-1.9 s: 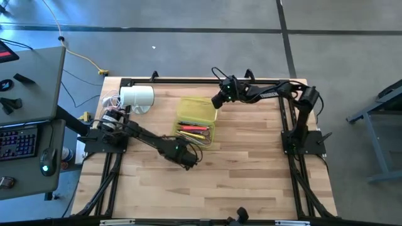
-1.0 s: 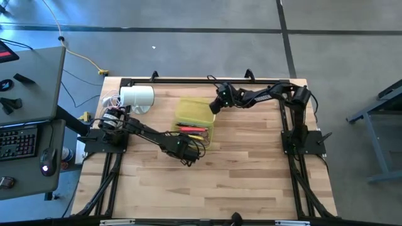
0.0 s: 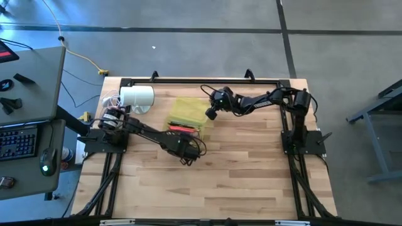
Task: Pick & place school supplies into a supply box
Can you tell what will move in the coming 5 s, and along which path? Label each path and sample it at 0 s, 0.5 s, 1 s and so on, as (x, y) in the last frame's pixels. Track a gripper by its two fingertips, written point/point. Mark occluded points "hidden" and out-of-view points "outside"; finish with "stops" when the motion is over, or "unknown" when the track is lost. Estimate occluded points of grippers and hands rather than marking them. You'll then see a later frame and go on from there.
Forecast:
translucent yellow supply box: (187, 121) (187, 126) (187, 126) (187, 126) (187, 126) (187, 126) (187, 125) (187, 125) (186, 126) (184, 131) (183, 148)
robot's left gripper: (177, 149)/(178, 149) (183, 155)/(183, 155) (181, 155)/(181, 155) (181, 155)/(181, 155) (181, 154)/(181, 155) (180, 155)/(181, 156) (180, 155)/(181, 156) (181, 154)/(181, 155) (181, 153)/(182, 154) (180, 157)/(181, 157) (178, 163)/(178, 163)
robot's right gripper: (209, 102)/(209, 102) (205, 103)/(205, 103) (208, 106)/(208, 106) (205, 103)/(205, 103) (202, 104)/(203, 104) (204, 106)/(206, 102) (206, 108)/(207, 104) (206, 107)/(206, 106) (204, 105)/(204, 105) (203, 110)/(203, 110) (198, 123)/(198, 123)

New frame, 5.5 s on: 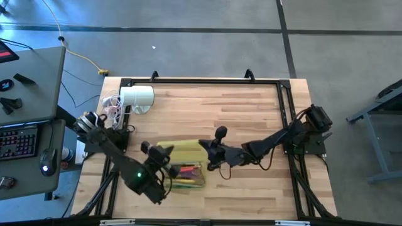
translucent yellow supply box: (182, 164) (186, 173) (187, 175) (188, 177) (188, 177) (188, 178) (188, 180) (188, 181) (190, 185) (192, 189) (193, 193)
robot's left gripper: (174, 147)/(174, 147) (171, 126)/(171, 126) (182, 138)/(182, 138) (187, 147)/(188, 147) (187, 148)/(187, 148) (187, 148)/(188, 148) (187, 150)/(187, 150) (188, 151)/(188, 151) (190, 168)/(190, 168) (188, 189)/(188, 190) (193, 201)/(193, 201)
robot's right gripper: (199, 141)/(199, 141) (201, 149)/(201, 149) (202, 150)/(202, 150) (202, 149)/(202, 149) (202, 150)/(202, 150) (200, 156)/(200, 156) (202, 151)/(202, 151) (203, 159)/(203, 159) (212, 184)/(212, 184) (220, 206)/(220, 206) (229, 218)/(229, 218)

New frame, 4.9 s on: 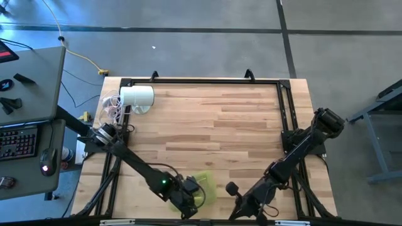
translucent yellow supply box: (193, 193) (194, 190) (198, 172) (197, 156) stops
robot's left gripper: (193, 199)/(194, 199) (194, 198)/(194, 198) (202, 172)/(202, 172) (199, 163)/(199, 164) (176, 159)/(176, 161) (150, 148)/(151, 150) (145, 138)/(146, 140) (145, 134)/(145, 135) (145, 130)/(145, 132) (146, 132)/(146, 133) (148, 137)/(148, 139)
robot's right gripper: (231, 221)/(231, 221) (223, 209)/(223, 209) (216, 192)/(216, 192) (215, 188)/(214, 183) (224, 176)/(224, 168) (248, 155)/(248, 147) (256, 148)/(256, 140) (259, 154)/(256, 145) (260, 146)/(258, 139) (254, 137)/(253, 130) (252, 130)/(253, 124)

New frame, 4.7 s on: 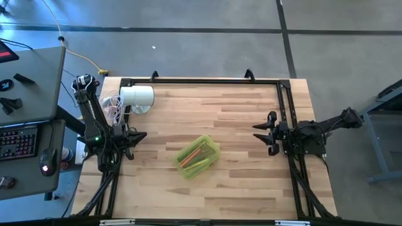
robot's left gripper: (146, 133)/(147, 135) (148, 141)/(149, 142) (149, 144)/(149, 145) (149, 153)/(149, 155) (148, 164)/(148, 166) (148, 165)/(147, 167) (146, 170)/(145, 172) (148, 175)/(147, 177) (164, 149)/(164, 151) (168, 140)/(167, 142) (168, 137)/(168, 139)
robot's right gripper: (253, 135)/(253, 128) (253, 126)/(255, 120) (256, 120)/(257, 114) stops

